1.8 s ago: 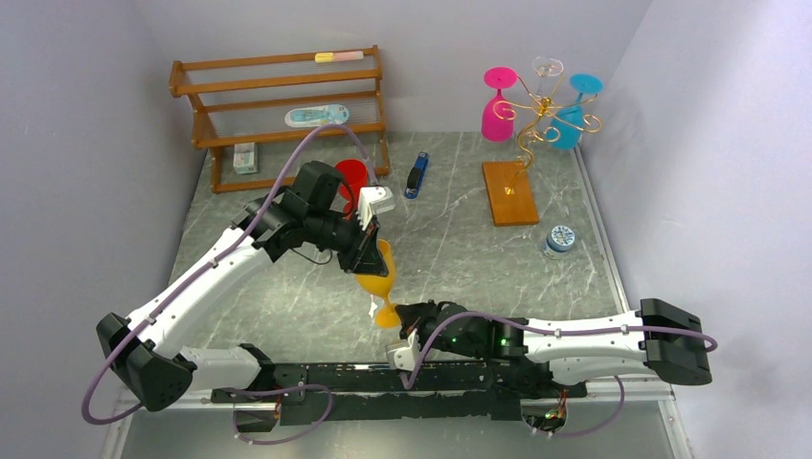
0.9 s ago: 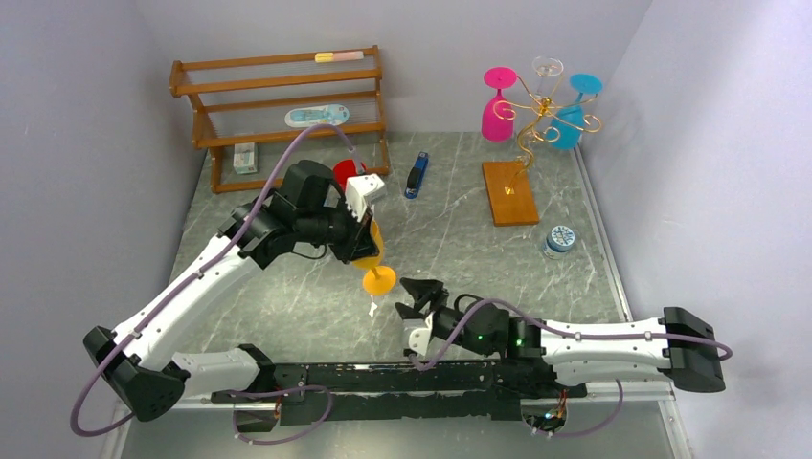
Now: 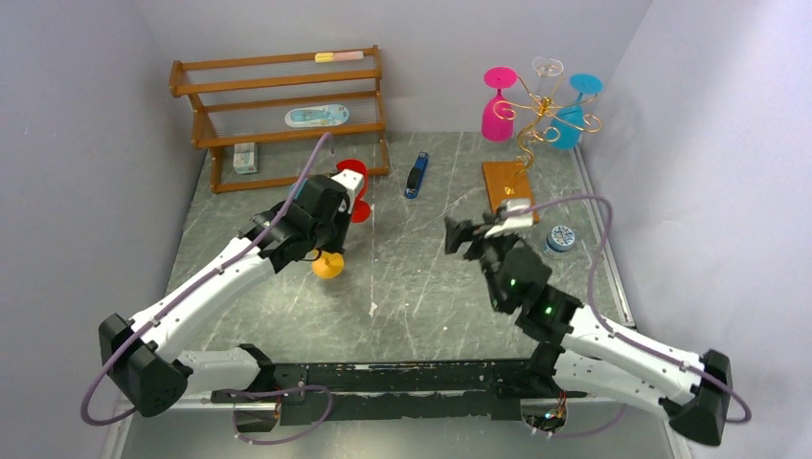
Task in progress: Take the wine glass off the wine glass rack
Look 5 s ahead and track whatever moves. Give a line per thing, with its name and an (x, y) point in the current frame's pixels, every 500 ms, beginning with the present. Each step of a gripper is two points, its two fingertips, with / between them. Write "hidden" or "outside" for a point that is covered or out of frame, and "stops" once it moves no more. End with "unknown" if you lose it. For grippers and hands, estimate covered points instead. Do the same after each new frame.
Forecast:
robot's left gripper: (342, 236)/(343, 236) (339, 236)/(340, 237) (333, 234)/(334, 234) (335, 231)/(336, 232) (332, 230)/(333, 230) (325, 230)/(343, 234) (316, 208)/(348, 214) (316, 204)/(350, 212) (320, 206)/(353, 214) stops
robot's right gripper: (447, 217)/(482, 213) (428, 206)/(460, 204) (434, 208)/(465, 208) (434, 210)/(466, 211) (433, 211)/(465, 212) (433, 214)/(464, 215) (443, 190)/(478, 188) (458, 163)/(497, 163) (480, 99)/(514, 108) (504, 71)/(525, 83) (506, 71)/(521, 81)

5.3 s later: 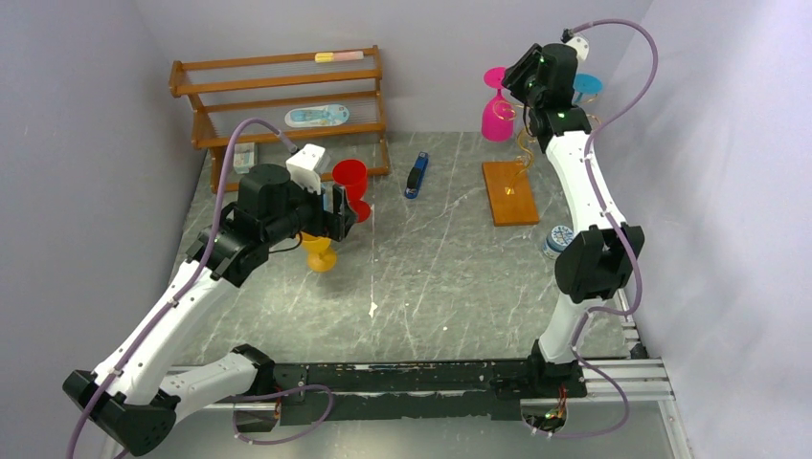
pink wine glass: (499, 108) (499, 108) (498, 107) (505, 104) (510, 104) (510, 106) (510, 104) (510, 102) (508, 101) (507, 97) (508, 93)
robot's right gripper: (508, 72)/(520, 81) (507, 74)/(518, 82) (509, 78)/(516, 84) (513, 77)/(514, 78) (513, 74)/(513, 74) (519, 76)/(519, 77) (520, 74)/(520, 74) (526, 71)/(526, 72) (529, 73)/(529, 73) (522, 70)/(522, 71) (523, 65)/(523, 65)

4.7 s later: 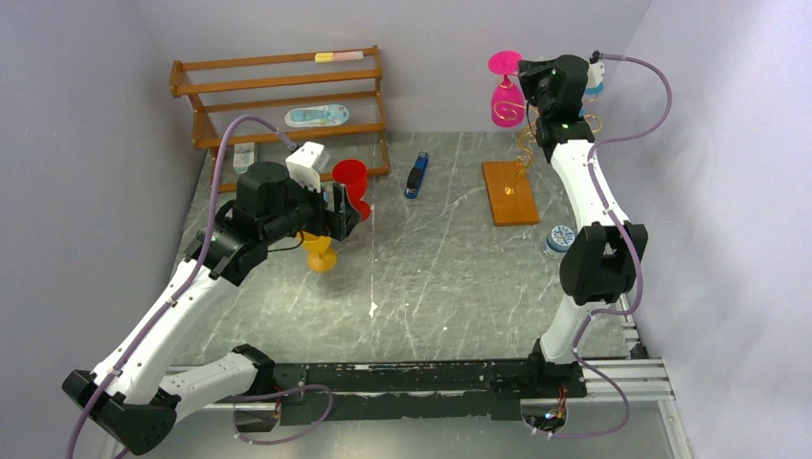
pink wine glass: (506, 93) (510, 94) (511, 96) (510, 97) (508, 98) (509, 99) (512, 101) (509, 108) (496, 108) (475, 107) (435, 124)
robot's right gripper: (521, 64)/(522, 65) (525, 65)/(526, 66) (525, 73)/(525, 74) (515, 65)/(515, 65) (516, 66)/(517, 66) (521, 68)/(521, 69) (527, 71)/(528, 71) (524, 76)/(524, 77) (507, 81)/(507, 82) (480, 77)/(481, 78) (431, 97)/(431, 97)

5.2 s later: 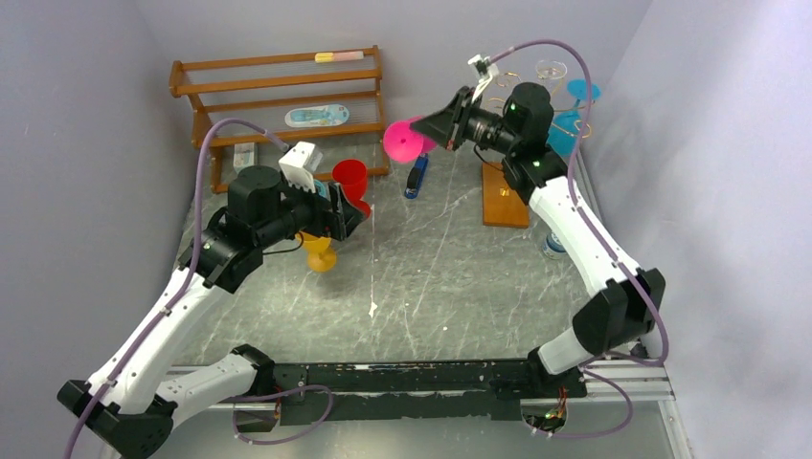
pink wine glass: (409, 139) (399, 188) (392, 218) (388, 219) (391, 219) (393, 219) (391, 217) (387, 213) stops
robot's left gripper: (332, 203)/(364, 213) (358, 204)/(380, 216) (380, 218)/(385, 222) (385, 223)/(385, 224) (388, 225)/(388, 225) (390, 228)/(390, 229) (388, 226)/(389, 226) stops
robot's right gripper: (412, 124)/(412, 124) (398, 191)/(398, 190) (397, 205)/(397, 204) (398, 210)/(398, 210) (408, 236)/(410, 225) (391, 245)/(390, 241) (391, 239)/(390, 237) (393, 240)/(393, 231) (385, 237)/(384, 234) (390, 234)/(390, 233) (393, 231)/(392, 229)

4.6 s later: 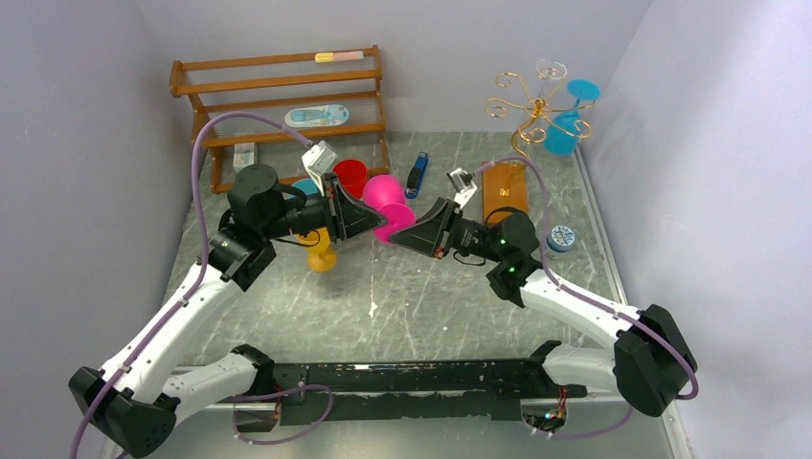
pink wine glass: (388, 208) (391, 211) (388, 213) (393, 215) (404, 216) (401, 230) (389, 254) (382, 265) stops
robot's left gripper: (386, 219)/(386, 219) (386, 220)/(386, 221) (386, 222)/(386, 223) (384, 218)/(389, 226) (367, 206)/(386, 226) (359, 201)/(382, 218) (377, 208)/(391, 233) (379, 237)/(389, 260) (381, 250)/(386, 261) (384, 256)/(384, 257) (385, 258)/(385, 259)
robot's right gripper: (389, 235)/(388, 234) (393, 230)/(393, 229) (390, 234)/(390, 234) (390, 237)/(390, 237) (402, 248)/(402, 247) (396, 290)/(396, 289) (399, 293)/(399, 292) (395, 301)/(395, 300) (397, 301)/(396, 301) (400, 299)/(399, 299) (402, 297)/(401, 294)

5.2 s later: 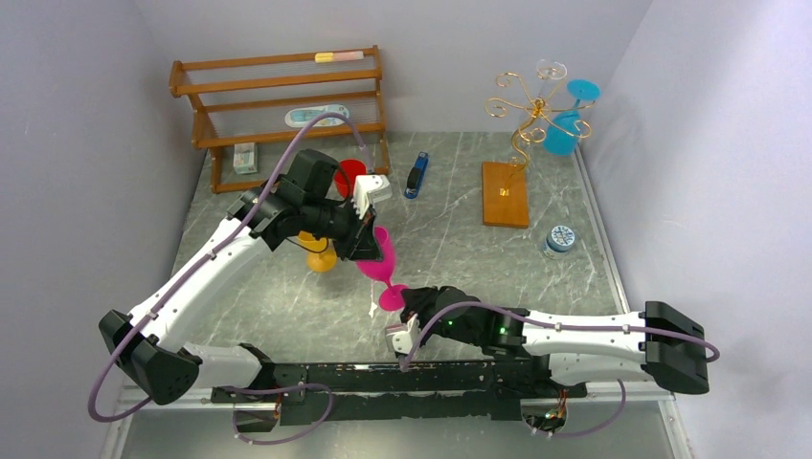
pink wine glass: (378, 264) (374, 257) (371, 249) (368, 251) (367, 255) (366, 252) (365, 250) hidden hidden (361, 237) (360, 233)
robot's left gripper: (383, 257)/(384, 258) (380, 252)/(380, 253) (374, 246)/(374, 247) (374, 242)/(375, 243) (373, 253)/(373, 253) (369, 251)/(370, 252) (373, 245)/(374, 246) (375, 244)/(376, 245) (381, 242)/(381, 242) (378, 238)/(379, 238) (370, 228)/(371, 228)
robot's right gripper: (402, 297)/(401, 292) (401, 295)/(400, 285) (400, 290)/(403, 273) (405, 280)/(415, 260) (421, 238)/(447, 218) (435, 203)/(467, 194) (457, 199)/(485, 203) (454, 200)/(480, 204) (460, 202)/(486, 208) stops

